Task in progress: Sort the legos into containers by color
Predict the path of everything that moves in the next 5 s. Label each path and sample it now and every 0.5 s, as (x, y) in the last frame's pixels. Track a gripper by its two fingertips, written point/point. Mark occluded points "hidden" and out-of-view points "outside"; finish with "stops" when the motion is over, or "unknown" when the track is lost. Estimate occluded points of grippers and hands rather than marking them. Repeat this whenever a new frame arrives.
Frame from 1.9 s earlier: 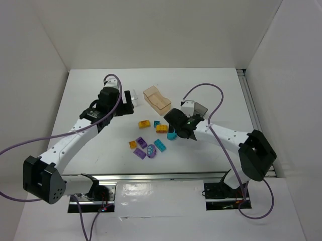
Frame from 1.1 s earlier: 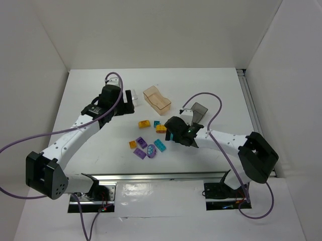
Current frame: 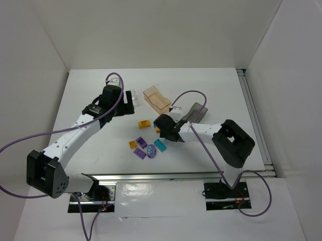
robot's right gripper: (165, 133)/(176, 134) (169, 124)/(179, 125) (189, 113)/(198, 116) (190, 115)/(202, 119) (170, 116)/(180, 116) (162, 148)/(175, 143) (157, 150)/(166, 145) (162, 138)/(169, 135) (187, 113)/(194, 114) (159, 141)/(171, 135) (159, 145)/(166, 141)

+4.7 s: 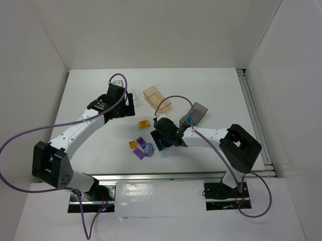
long teal lego brick: (162, 143) hidden hidden hidden (196, 115) (196, 115) (196, 115) (196, 115) (196, 115) (196, 115) hidden
yellow rectangular lego brick: (144, 124) (144, 124) (144, 124) (144, 124) (144, 124) (144, 124) (144, 120) (151, 103) (157, 98) (158, 101) (158, 101)
robot's left gripper: (116, 113)/(132, 112) (116, 113)/(132, 112) (118, 114)/(134, 112) (129, 121)/(143, 121) (134, 125)/(148, 126) (132, 124)/(147, 126) (137, 122)/(146, 123) (143, 108)/(148, 109) (149, 97)/(162, 97) (129, 122)/(141, 120) (124, 141)/(136, 137)
robot's right gripper: (159, 146)/(171, 139) (162, 139)/(167, 137) (191, 108)/(197, 110) (197, 107)/(205, 110) (195, 103)/(206, 107) (199, 95)/(214, 101) (200, 99)/(215, 105) (198, 102)/(213, 107) (197, 103)/(212, 108) (191, 106)/(206, 110) (186, 109)/(202, 113)

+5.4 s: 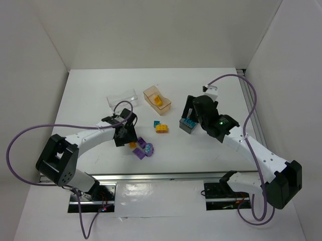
small yellow square lego: (133, 145) (131, 145) (139, 129) (147, 112) (153, 100) stops
robot's left gripper: (124, 145)/(134, 141) (125, 145)/(133, 142) (128, 134)/(132, 132) (151, 97)/(155, 96) (148, 98)/(161, 96) (119, 114)/(135, 112) (118, 114)/(133, 111) (118, 115)/(134, 112) (118, 115)/(134, 112) (109, 114)/(124, 109) (110, 116)/(125, 110)
robot's right gripper: (185, 110)/(201, 113) (184, 111)/(200, 114) (183, 111)/(199, 114) (185, 111)/(201, 114) (181, 117)/(197, 119) (163, 140)/(178, 133) (160, 132)/(172, 123) (155, 135)/(162, 129) (156, 132)/(160, 128) (158, 113)/(164, 110) (159, 99)/(164, 97)

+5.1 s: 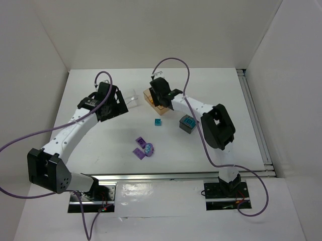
small teal square lego: (158, 122) (158, 122) (158, 122) (158, 122) hidden hidden (193, 117) stops
purple lego brick: (141, 142) (141, 142) (141, 142) (141, 142) (141, 142) (141, 142) (142, 142) (143, 138) (141, 119) (124, 101) (121, 102)
robot's left gripper: (110, 116)/(125, 111) (110, 116)/(126, 110) (110, 118)/(126, 112) (110, 118)/(126, 113) (115, 121)/(131, 116) (126, 137)/(141, 135) (134, 140)/(147, 137) (141, 141)/(147, 139) (137, 117)/(143, 115) (119, 97)/(123, 95) (113, 99)/(127, 93)
robot's right gripper: (158, 101)/(166, 98) (155, 106)/(170, 104) (153, 122)/(166, 122) (158, 120)/(164, 120) (187, 109)/(193, 110) (190, 110)/(205, 114) (190, 106)/(205, 111) (191, 113)/(207, 117) (192, 111)/(208, 116) (197, 110)/(213, 115) (198, 112)/(214, 117)

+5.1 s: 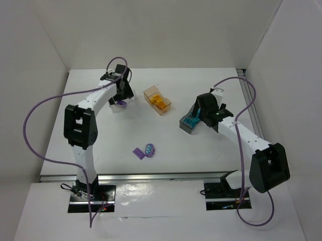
flat purple lego plate: (139, 153) (139, 153) (139, 153) (141, 154) (141, 156) (135, 144) (125, 122) (116, 100) (127, 96) (130, 98) (130, 99)
robot's left gripper: (116, 104)/(128, 99) (126, 145)/(140, 140) (131, 149)/(143, 143) (134, 153)/(142, 149) (134, 157)/(146, 151) (136, 151)/(141, 149) (121, 105)/(125, 102) (111, 99)/(115, 97) (110, 102)/(122, 96) (139, 132)/(155, 134) (144, 146)/(158, 151)
robot's right gripper: (198, 113)/(214, 118) (192, 116)/(208, 120) (191, 116)/(208, 120) (191, 117)/(207, 120) (191, 117)/(207, 120) (191, 117)/(207, 120) (191, 116)/(208, 119) (189, 115)/(205, 118) (187, 117)/(203, 119) (187, 115)/(204, 118) (188, 114)/(204, 117)

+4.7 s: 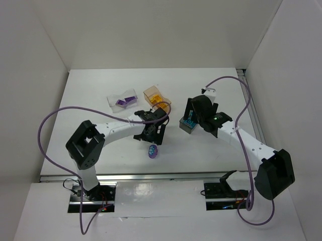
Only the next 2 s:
purple oval lego with teal pattern: (153, 151) (152, 153) (150, 149) (139, 124) (123, 109)
robot's left gripper: (141, 140)/(156, 143) (147, 149)/(159, 153) (148, 153)/(156, 155) (132, 119)/(139, 118) (112, 98)/(119, 96)
robot's right gripper: (188, 114)/(204, 117) (187, 115)/(204, 118) (187, 115)/(203, 118) (185, 114)/(202, 117) (181, 117)/(198, 119)

